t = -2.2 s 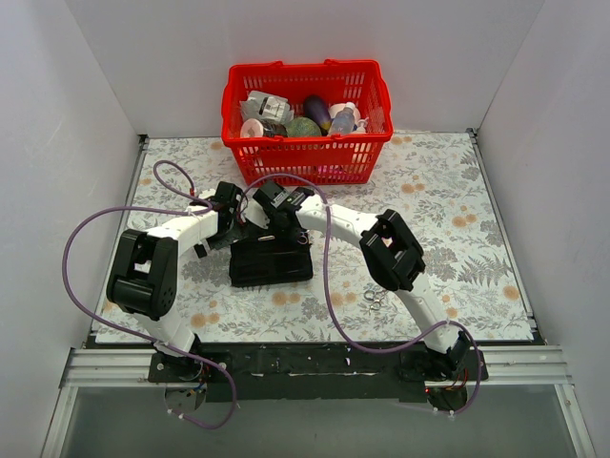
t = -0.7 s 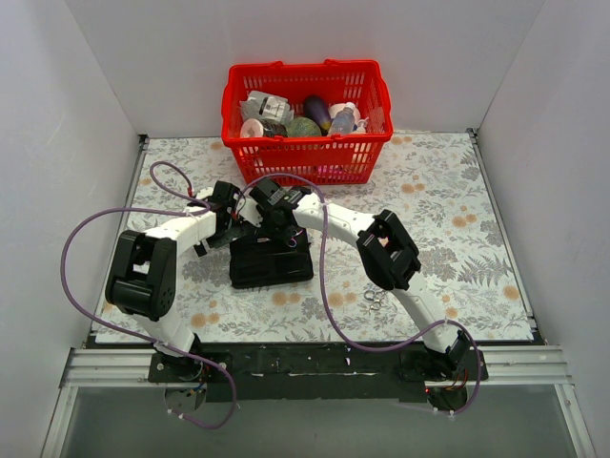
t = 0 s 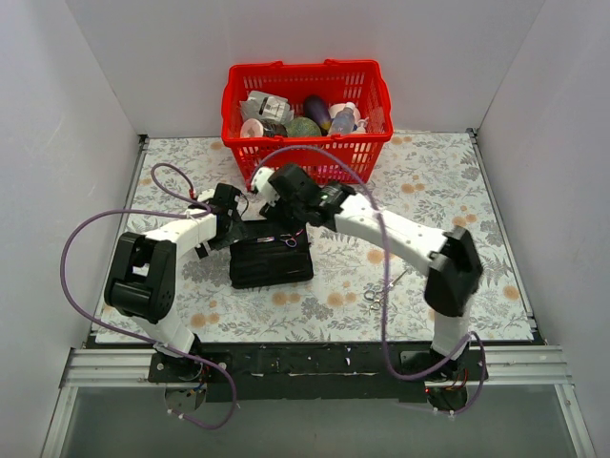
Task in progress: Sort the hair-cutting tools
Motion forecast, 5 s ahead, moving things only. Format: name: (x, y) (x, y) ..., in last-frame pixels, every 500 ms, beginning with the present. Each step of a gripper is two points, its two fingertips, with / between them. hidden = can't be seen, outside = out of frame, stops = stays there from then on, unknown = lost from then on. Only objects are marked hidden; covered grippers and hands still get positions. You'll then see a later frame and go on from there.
long silver hair shears: (383, 293) (383, 293) (383, 293) (383, 293) (383, 293) (383, 293) (383, 293) (380, 291) (381, 287) (377, 262) (363, 252)
robot's left gripper: (206, 253)/(235, 240) (207, 255)/(236, 241) (211, 255)/(240, 242) (229, 250)/(258, 238) (238, 254)/(266, 242) (241, 254)/(270, 243) (241, 254)/(269, 242) (239, 254)/(268, 242) (237, 252)/(266, 241) (231, 250)/(260, 238) (225, 225)/(253, 212)
robot's right gripper: (286, 224)/(297, 206) (349, 266)/(379, 256) (375, 278)/(402, 290) (371, 280)/(394, 298) (374, 293)/(391, 311) (377, 286)/(392, 306) (375, 289)/(387, 305) (375, 295)/(376, 296) (379, 295)/(379, 295) (380, 257)/(380, 257) (364, 254)/(364, 254)

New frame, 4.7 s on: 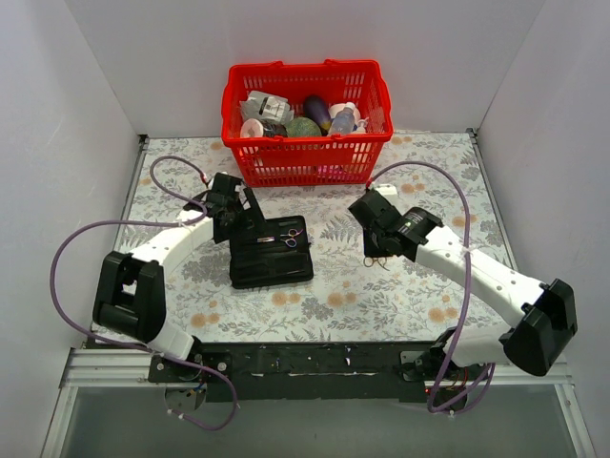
black open tool case: (271, 252) (271, 252) (273, 257) (295, 266) (316, 269) stops
small silver scissors: (279, 239) (279, 239) (278, 242) (293, 248) (310, 251) stops
long silver hair shears: (374, 247) (355, 256) (354, 257) (365, 252) (379, 247) (379, 247) (378, 247) (375, 247) (375, 245) (377, 247) (383, 249)
robot's left gripper: (229, 235)/(259, 222) (227, 225)/(254, 213) (220, 239)/(248, 226) (252, 270)/(281, 256) (264, 263)/(295, 250) (252, 245)/(285, 234) (242, 241)/(274, 230) (237, 244)/(269, 233) stops
robot's right gripper: (373, 249)/(374, 249) (364, 265)/(364, 265) (362, 265)/(362, 265) (363, 263)/(363, 263) (368, 264)/(374, 263) (373, 251)/(396, 249) (365, 232)/(384, 228) (366, 235)/(383, 231) (367, 246)/(383, 241) (378, 242)/(378, 242) (380, 245)/(392, 243)

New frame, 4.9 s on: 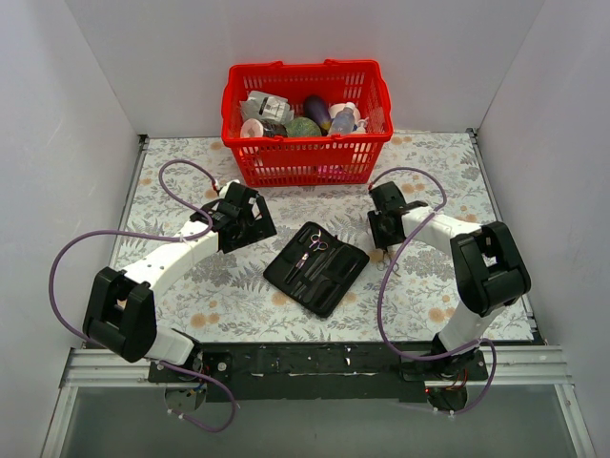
black open tool case: (316, 269) (316, 269) (316, 269) (316, 269) (316, 269) (316, 269) (333, 267) (351, 265) stops
small silver scissors: (310, 251) (310, 251) (310, 251) (310, 251) (310, 251) (310, 251) hidden hidden (335, 265) stops
long silver hair shears: (383, 249) (384, 249) (384, 249) (384, 249) (390, 251) (395, 253) (398, 249) (401, 245) (392, 261) (386, 277) (374, 272)
robot's left gripper: (239, 244)/(270, 232) (239, 247)/(270, 235) (239, 247)/(270, 235) (238, 247)/(269, 235) (247, 251)/(276, 239) (262, 251)/(292, 241) (285, 294)/(314, 285) (343, 308)/(374, 306) (301, 292)/(334, 292) (304, 256)/(335, 252) (314, 232)/(342, 224)
robot's right gripper: (380, 245)/(391, 243) (378, 255)/(391, 253) (382, 257)/(389, 257) (383, 257)/(389, 257) (391, 262)/(397, 262) (395, 257)/(401, 257) (395, 258)/(402, 259) (400, 249)/(406, 250) (396, 269)/(402, 268) (386, 290)/(391, 288) (374, 276)/(379, 273)

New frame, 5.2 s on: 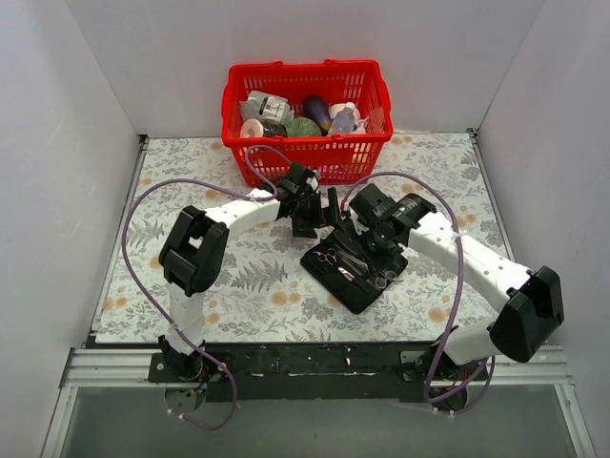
long silver hair shears: (367, 266) (371, 265) (373, 273) (372, 276) (383, 269) (388, 295) stops
robot's left gripper: (316, 236)/(344, 229) (319, 236)/(344, 227) (315, 243)/(340, 234) (317, 242)/(342, 231) (344, 238)/(367, 228) (373, 273)/(398, 269) (380, 261)/(406, 258) (405, 284)/(430, 282) (400, 288)/(424, 286) (362, 269)/(384, 265) (339, 234)/(368, 237)
robot's right gripper: (373, 272)/(378, 269) (371, 263)/(375, 259) (384, 277)/(388, 273) (372, 281)/(376, 276) (391, 252)/(397, 249) (420, 234)/(420, 234) (416, 246)/(421, 246) (414, 246)/(428, 246) (415, 247)/(428, 247) (409, 251)/(420, 251) (404, 257)/(415, 256)

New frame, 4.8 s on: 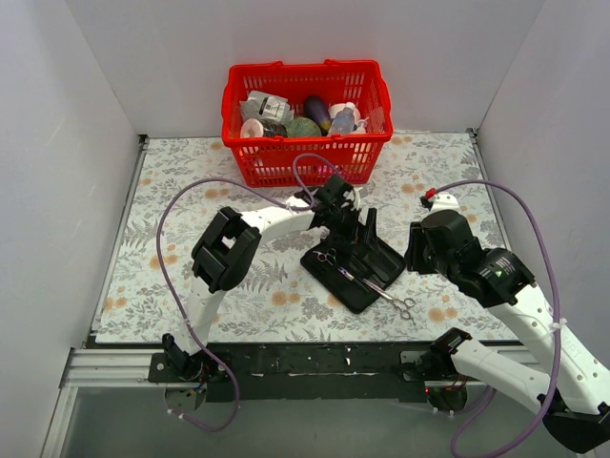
black open tool case: (354, 264) (354, 264) (354, 264) (354, 264) (354, 264) (352, 264) (339, 258) (325, 252) (316, 249) stops
small silver scissors: (335, 265) (335, 265) (335, 265) hidden hidden (334, 265) (321, 260) (308, 255) (299, 251) stops
robot's left gripper: (351, 252)/(377, 251) (334, 224)/(365, 234) (360, 249)/(387, 271) (365, 254)/(390, 277) (367, 259)/(392, 282) (368, 266)/(394, 288) (355, 258)/(382, 277) (335, 245)/(363, 261) (320, 237)/(351, 252) (291, 224)/(324, 231) (284, 235)/(315, 236)
robot's right gripper: (406, 255)/(417, 254) (408, 255)/(419, 255) (416, 256)/(429, 256) (424, 267)/(436, 267) (426, 272)/(439, 272) (429, 279)/(442, 280) (422, 266)/(435, 268) (410, 268)/(422, 268) (381, 243)/(405, 232) (389, 277)/(405, 257) (401, 310)/(414, 286)

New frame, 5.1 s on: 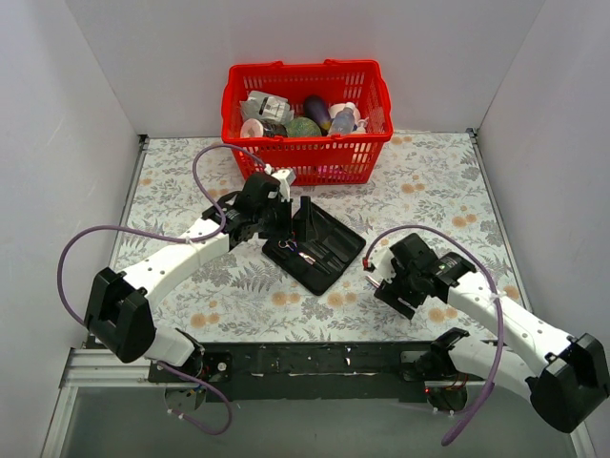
long silver hair shears: (392, 297) (392, 297) (392, 297) (392, 297) (392, 297) (392, 297) (386, 295) (377, 292) stops
robot's left gripper: (286, 234)/(317, 236) (294, 240)/(323, 241) (295, 242)/(323, 243) (296, 241)/(325, 241) (296, 241)/(325, 241) (296, 240)/(324, 240) (296, 240)/(324, 240) (283, 229)/(312, 226) (280, 229)/(310, 225) (284, 230)/(313, 225) (296, 236)/(322, 230)
robot's right gripper: (399, 310)/(412, 286) (395, 304)/(406, 283) (391, 307)/(400, 286) (396, 313)/(405, 291) (393, 311)/(401, 291) (394, 309)/(399, 296) (397, 302)/(397, 302) (392, 290)/(392, 290) (372, 265)/(378, 259) (356, 267)/(370, 269) (374, 257)/(404, 267)

